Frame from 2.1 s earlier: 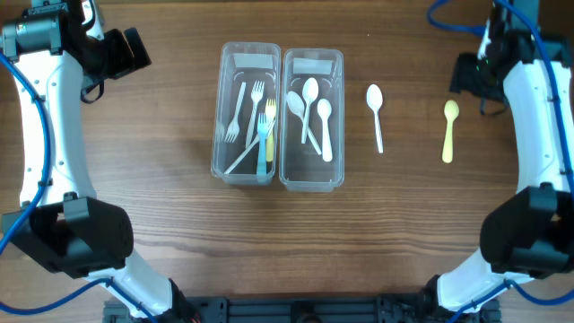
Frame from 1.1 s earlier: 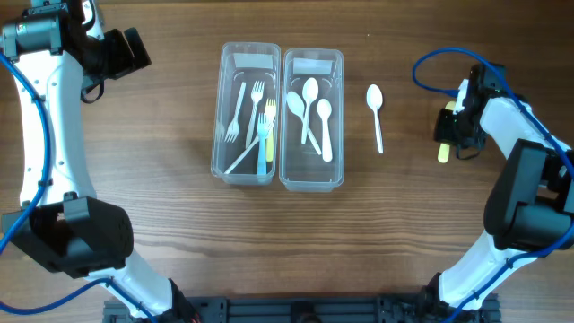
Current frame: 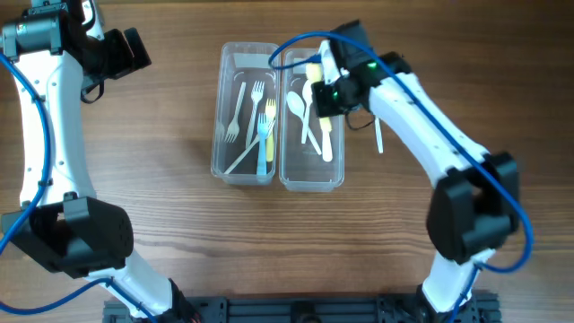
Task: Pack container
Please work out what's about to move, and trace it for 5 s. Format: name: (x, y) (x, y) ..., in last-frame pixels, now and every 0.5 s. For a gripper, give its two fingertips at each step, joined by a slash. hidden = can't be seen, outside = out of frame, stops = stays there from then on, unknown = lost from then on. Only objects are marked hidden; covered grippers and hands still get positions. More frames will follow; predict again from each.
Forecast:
yellow plastic spoon: (318, 95) (320, 116) stops
white plastic spoon: (376, 115) (376, 115) (376, 115) (378, 116) (373, 91) (351, 68) (325, 109) (309, 133) stops
robot's right gripper: (318, 107)/(324, 106) (328, 59)/(363, 54) (363, 110)/(389, 109) (375, 118)/(388, 118) (387, 82)/(388, 82) (329, 82)/(329, 82) (304, 82)/(346, 77) (341, 19)/(393, 16) (353, 14)/(408, 13) (462, 87)/(533, 91) (423, 158)/(475, 158)

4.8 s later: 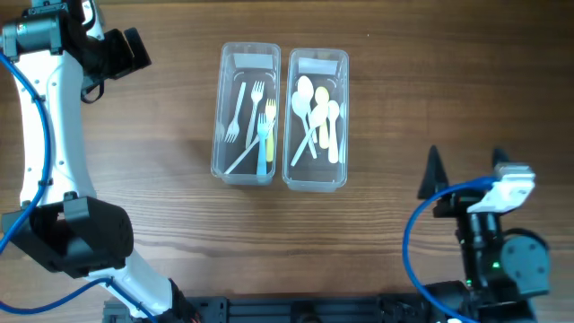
robot's left gripper: (101, 78)/(146, 58) (101, 78)/(146, 58) (101, 78)/(146, 58) (101, 78)/(146, 58) (101, 78)/(146, 58) (87, 76)/(133, 54) outside/(72, 122) (82, 156)/(138, 141) (132, 170)/(174, 162) (145, 177)/(184, 168) (141, 174)/(189, 172)
robot's right gripper: (434, 149)/(492, 147) (411, 164)/(459, 163) stops

